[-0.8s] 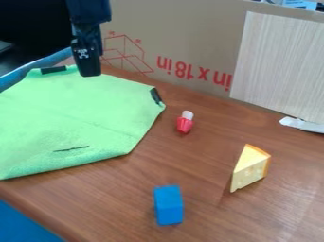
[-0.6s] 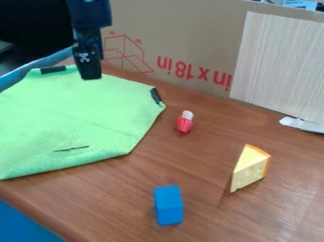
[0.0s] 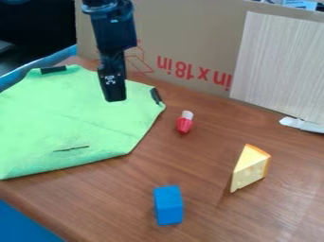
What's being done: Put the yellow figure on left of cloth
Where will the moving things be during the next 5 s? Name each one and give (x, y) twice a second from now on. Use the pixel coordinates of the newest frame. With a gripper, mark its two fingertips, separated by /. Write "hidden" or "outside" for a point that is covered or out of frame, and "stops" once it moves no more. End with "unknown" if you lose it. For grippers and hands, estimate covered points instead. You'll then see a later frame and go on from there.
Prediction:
yellow cheese wedge: (250, 167) (250, 167) (250, 167) (250, 167) (250, 167) (248, 166) (213, 145) (171, 118) (136, 94) (111, 79) (77, 87)
black robot gripper: (116, 100)/(112, 79) (172, 136)/(164, 110) (222, 156)/(202, 127) (245, 171)/(221, 142) (259, 178)/(232, 149) (254, 179)/(236, 157) (219, 156)/(200, 138) (177, 128)/(156, 113) (142, 103)/(120, 90) (117, 87)/(96, 76) (84, 96)/(62, 83)

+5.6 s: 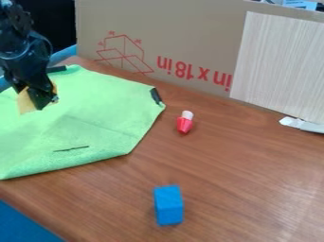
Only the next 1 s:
yellow cheese wedge: (37, 96) (23, 98) (9, 102)
black robot gripper: (43, 107)/(22, 92) (28, 106)/(9, 91) (18, 105)/(1, 88)

